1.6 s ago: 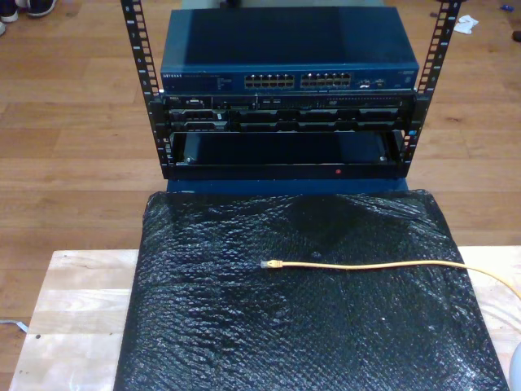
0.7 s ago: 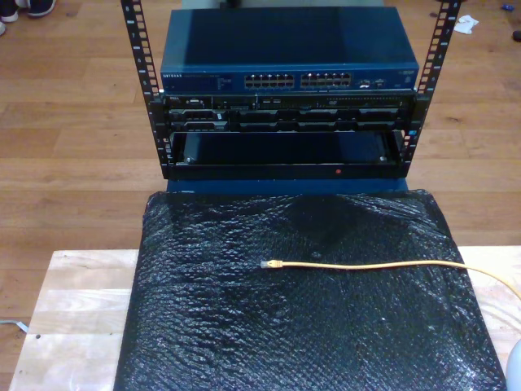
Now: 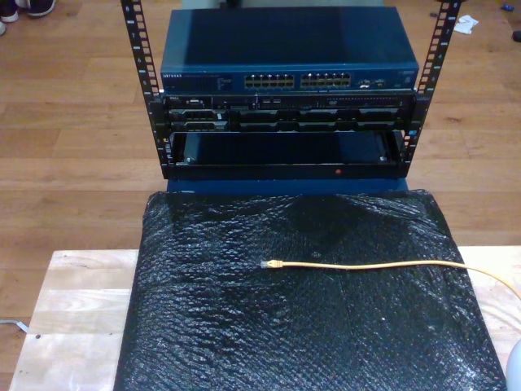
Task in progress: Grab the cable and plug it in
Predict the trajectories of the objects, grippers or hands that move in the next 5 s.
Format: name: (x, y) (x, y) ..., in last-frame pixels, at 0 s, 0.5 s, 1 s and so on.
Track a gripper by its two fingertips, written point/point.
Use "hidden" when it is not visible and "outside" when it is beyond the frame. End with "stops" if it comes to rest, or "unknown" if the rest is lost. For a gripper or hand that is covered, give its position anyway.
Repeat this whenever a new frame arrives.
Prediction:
robot's left gripper: outside outside outside outside outside outside outside (50, 360)/outside (92, 334)/outside (102, 325)/(80, 382) (109, 309)/(89, 363)
robot's right gripper: outside outside outside outside outside outside outside outside outside outside (497, 200)/(485, 154)

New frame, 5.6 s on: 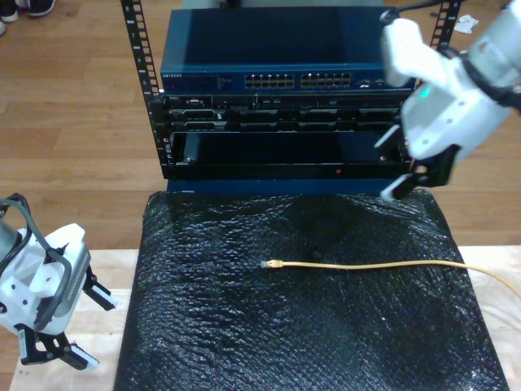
robot's right gripper: (395, 196)/(389, 152) (331, 221)/(328, 177) (298, 241)/(297, 198) (292, 275)/(289, 233) (289, 287)/(288, 245) (286, 289)/(286, 248) (289, 282)/(289, 251) (290, 273)/(289, 252) (290, 270)/(290, 254) (288, 265)/(288, 257) (289, 263)/(289, 257)

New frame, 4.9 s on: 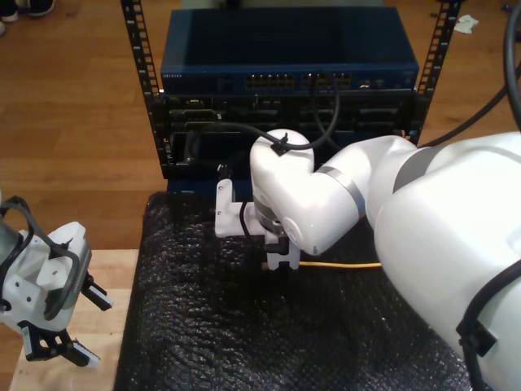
yellow ethernet cable: (393, 264) (399, 254) (409, 253) (414, 256) (418, 260) (424, 263) (423, 263) (419, 262) (417, 262) stops
robot's left gripper: (104, 307)/(89, 357) (102, 300)/(87, 351) (129, 277)/(115, 327) (179, 241)/(167, 291) (238, 223)/(227, 270) (250, 188)/(245, 234) (257, 185)/(252, 232) (254, 194)/(250, 233) (263, 189)/(257, 229) (263, 193)/(258, 228) (263, 199)/(260, 221)
robot's right gripper: (289, 265)/(289, 259) (299, 242)/(299, 236) (320, 233)/(320, 227) (327, 229)/(327, 222) (328, 223)/(328, 216) (315, 217)/(315, 211) (305, 214)/(306, 207) (301, 215)/(301, 209) (299, 219)/(299, 213) (293, 220)/(293, 213) (293, 219)/(293, 213)

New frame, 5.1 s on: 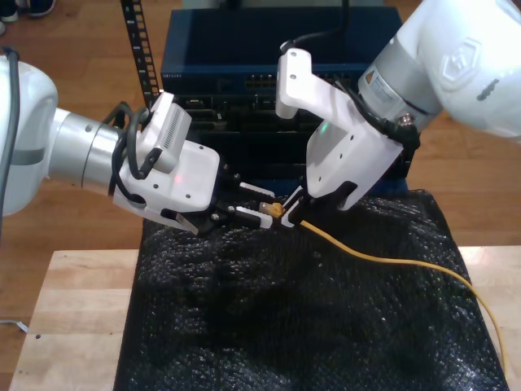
yellow ethernet cable: (414, 262) (414, 262) (414, 264) (408, 258) (403, 255) (399, 254) (392, 248) (384, 241) (378, 240) (372, 241) (366, 246)
robot's left gripper: (264, 202)/(261, 221) (265, 209)/(264, 219) (266, 212)/(265, 218) (259, 206)/(259, 212) (251, 197)/(250, 201) (242, 188)/(241, 191) (224, 178)/(221, 181) (207, 166)/(203, 168) (197, 153)/(192, 155) (190, 150)/(183, 151) (184, 151)/(177, 152)
robot's right gripper: (293, 219)/(293, 213) (293, 219)/(293, 213) (297, 219)/(296, 185) (293, 204)/(291, 153) (301, 185)/(296, 127) (284, 173)/(274, 103) (269, 158)/(262, 76) (245, 173)/(234, 89) (240, 174)/(228, 90) (215, 182)/(203, 100) (216, 168)/(208, 97)

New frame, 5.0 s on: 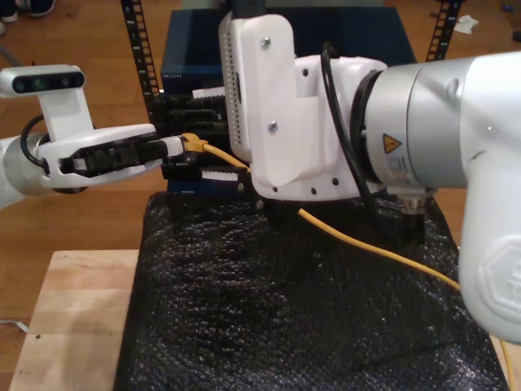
yellow ethernet cable: (366, 246) (365, 250) (367, 244) (367, 245) (365, 249) (366, 245) (368, 240) (370, 236) (370, 235) (371, 233) (372, 230)
robot's left gripper: (184, 151)/(177, 152) (184, 156)/(177, 156) (184, 156)/(177, 156) (183, 156)/(176, 156) (183, 156)/(176, 156) (180, 156)/(172, 156) (178, 156)/(170, 156) (179, 156)/(171, 156) (179, 156)/(171, 156) (179, 157)/(172, 157) (181, 157)/(163, 156)
robot's right gripper: (216, 168)/(208, 97) (213, 176)/(204, 112) (210, 168)/(203, 123) (210, 163)/(205, 127) (195, 168)/(190, 133) (196, 166)/(191, 131) (195, 161)/(191, 134) (195, 158)/(192, 137) (195, 156)/(193, 137) (195, 154)/(193, 137) (196, 145)/(195, 133)

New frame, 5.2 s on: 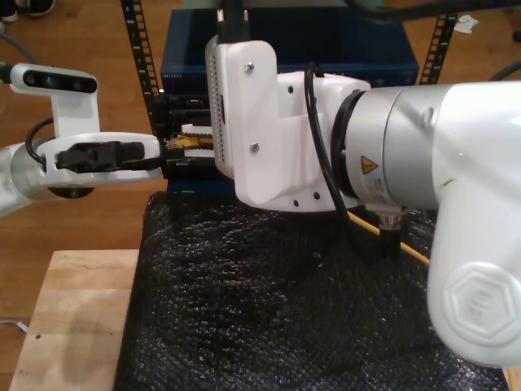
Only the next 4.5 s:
yellow ethernet cable: (373, 229) (374, 227) (396, 208) (418, 195) (434, 200) (444, 209) (443, 216) (442, 220) (442, 224) (442, 225)
robot's left gripper: (185, 157)/(154, 156) (197, 158)/(136, 155) (201, 148)/(154, 147) (164, 151)/(130, 155) (129, 177)/(115, 203) (37, 229)/(15, 271) outside outside outside outside
robot's right gripper: (196, 145)/(195, 133) (197, 140)/(196, 128) (237, 99)/(238, 88) (295, 81)/(297, 70) (339, 80)/(341, 71) (347, 103)/(350, 94) (345, 115)/(347, 107) (344, 122)/(347, 114) (344, 132)/(346, 124) (344, 130)/(346, 122)

